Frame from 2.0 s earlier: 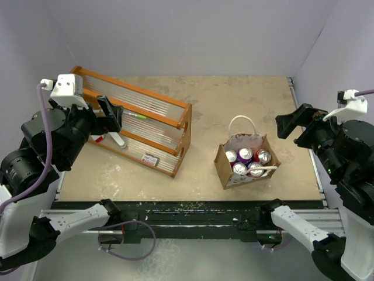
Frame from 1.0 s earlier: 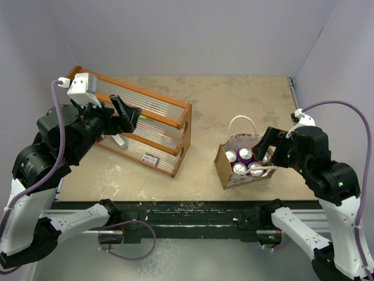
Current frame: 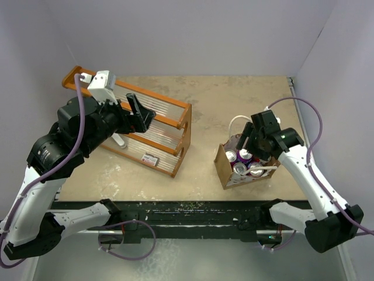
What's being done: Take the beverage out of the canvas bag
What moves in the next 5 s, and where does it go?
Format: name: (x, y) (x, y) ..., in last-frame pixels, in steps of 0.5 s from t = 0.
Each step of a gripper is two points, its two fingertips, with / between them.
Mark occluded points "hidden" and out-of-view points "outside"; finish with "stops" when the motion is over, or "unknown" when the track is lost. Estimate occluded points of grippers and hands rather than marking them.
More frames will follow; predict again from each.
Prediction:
red soda can: (260, 157) (260, 157) (260, 157) (260, 157) (260, 157) (260, 157) (259, 157) (259, 155) (258, 155) (257, 152) (257, 149)
robot's left gripper: (131, 111)/(154, 112) (132, 112)/(155, 113) (136, 112)/(159, 113) (139, 113)/(162, 114) (139, 114)/(161, 114) (137, 114)/(160, 115) (138, 115)/(160, 116) (140, 116)/(162, 116) (142, 118)/(164, 117) (144, 124)/(165, 121) (144, 126)/(164, 123)
robot's right gripper: (238, 147)/(254, 155) (238, 147)/(253, 155) (237, 147)/(252, 155) (249, 142)/(268, 152) (255, 145)/(271, 159) (253, 149)/(269, 164) (252, 150)/(266, 164) (251, 148)/(267, 160) (250, 148)/(264, 158) (251, 147)/(263, 156) (254, 139)/(267, 149)

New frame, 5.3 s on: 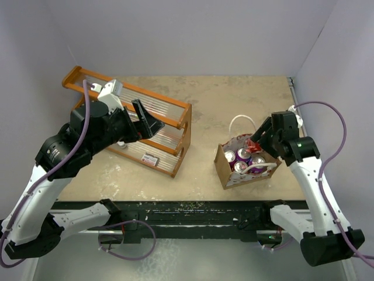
red soda can: (257, 146) (245, 135) (236, 121) (225, 100) (222, 101) (224, 105) (219, 106) (214, 105) stops
robot's left gripper: (143, 127)/(163, 123) (141, 130)/(160, 127) (148, 130)/(168, 127) (152, 112)/(175, 111) (148, 103)/(172, 105) (148, 98)/(173, 102) (152, 96)/(176, 102) (154, 97)/(178, 104) (156, 97)/(179, 105) (159, 98)/(182, 106) (165, 99)/(187, 107)
robot's right gripper: (253, 138)/(265, 148) (248, 141)/(260, 150) (235, 117)/(246, 124) (224, 97)/(235, 101) (218, 99)/(229, 102) (218, 102)/(231, 102) (211, 101)/(224, 99) (209, 105)/(221, 102) (207, 105)/(222, 102) (206, 98)/(223, 95) (217, 104)/(237, 102)

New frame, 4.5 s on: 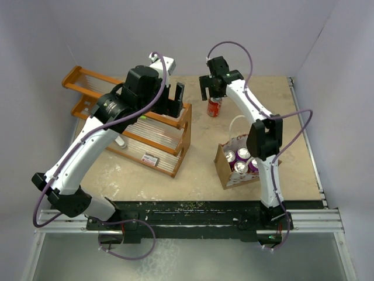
red soda can: (239, 170) (239, 170) (239, 170) (239, 170) (239, 170) (239, 170) (239, 170) (239, 170) (240, 169) (242, 165) (243, 163)
robot's left gripper: (159, 98)/(182, 106) (165, 99)/(187, 107) (171, 103)/(193, 109) (170, 122)/(190, 123) (167, 128)/(187, 127) (168, 128)/(188, 127) (169, 128)/(189, 127) (169, 128)/(189, 127) (170, 129)/(189, 127) (166, 127)/(186, 126) (164, 128)/(183, 126)
robot's right gripper: (206, 99)/(223, 96) (216, 103)/(235, 100) (234, 133)/(255, 132) (237, 153)/(256, 153) (234, 162)/(252, 163) (231, 169)/(249, 170) (230, 170)/(247, 172) (231, 171)/(246, 173) (232, 168)/(247, 169) (233, 164)/(248, 164) (235, 160)/(251, 160)

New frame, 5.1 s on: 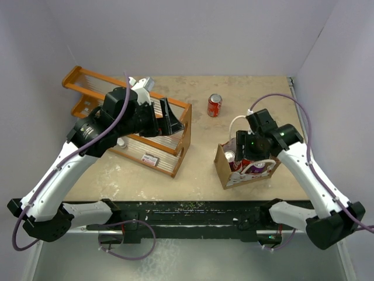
red soda can: (244, 162) (244, 159) (240, 142) (231, 116) (231, 93) (241, 95) (237, 108) (234, 107) (230, 107) stops
robot's left gripper: (164, 128)/(183, 127) (174, 146)/(191, 143) (164, 144)/(181, 141) (166, 122)/(186, 122) (147, 100)/(171, 104) (140, 99)/(165, 105) (152, 101)/(176, 108) (150, 98)/(174, 107) (147, 97)/(171, 107) (150, 99)/(174, 109) (158, 103)/(181, 114)
robot's right gripper: (236, 159)/(252, 159) (241, 154)/(256, 159) (242, 141)/(254, 148) (226, 109)/(239, 115) (231, 86)/(243, 93) (238, 88)/(251, 94) (230, 104)/(243, 108) (225, 100)/(238, 103) (225, 103)/(238, 106) (221, 104)/(236, 107) (227, 96)/(245, 99)

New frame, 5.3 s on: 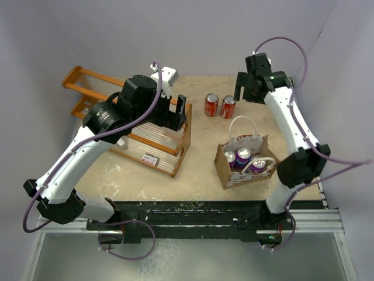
purple soda can: (256, 166) (256, 166) (256, 166) (256, 166) (256, 167) (255, 168) (255, 168) (255, 169) (251, 168) (247, 167) (246, 161)
robot's left gripper: (164, 110)/(186, 119) (178, 121)/(198, 127) (169, 129)/(188, 136) (169, 132)/(187, 140) (169, 132)/(188, 141) (172, 132)/(190, 141) (173, 132)/(191, 141) (173, 129)/(192, 136) (172, 127)/(192, 134) (170, 126)/(189, 132) (167, 124)/(187, 130)
robot's right gripper: (240, 99)/(260, 102) (257, 132)/(279, 135) (247, 153)/(265, 157) (247, 160)/(268, 164) (246, 162)/(267, 166) (246, 165)/(265, 169) (245, 165)/(264, 169) (247, 166)/(262, 170) (246, 167)/(260, 171) (243, 162)/(257, 167) (243, 156)/(258, 161)

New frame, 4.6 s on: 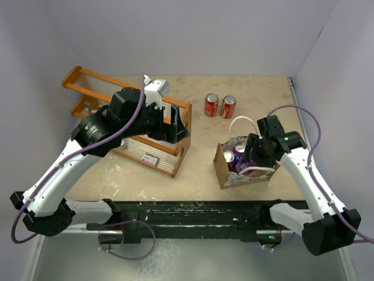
purple soda can: (246, 166) (246, 160) (252, 148) (257, 133) (260, 97) (253, 100) (249, 109) (247, 111) (245, 110) stops
robot's left gripper: (169, 127)/(188, 133) (166, 123)/(187, 129) (165, 121)/(186, 128) (163, 119)/(184, 126) (161, 112)/(184, 118) (164, 97)/(187, 105) (166, 86)/(189, 96) (157, 84)/(181, 95) (159, 84)/(183, 95) (161, 84)/(185, 96) (173, 93)/(196, 106)
robot's right gripper: (243, 161)/(257, 166) (244, 154)/(258, 160) (250, 142)/(265, 149) (255, 131)/(270, 138) (260, 96)/(275, 104) (252, 90)/(266, 97) (243, 105)/(256, 109) (241, 107)/(254, 111) (240, 108)/(253, 112) (240, 100)/(257, 104) (251, 99)/(272, 104)

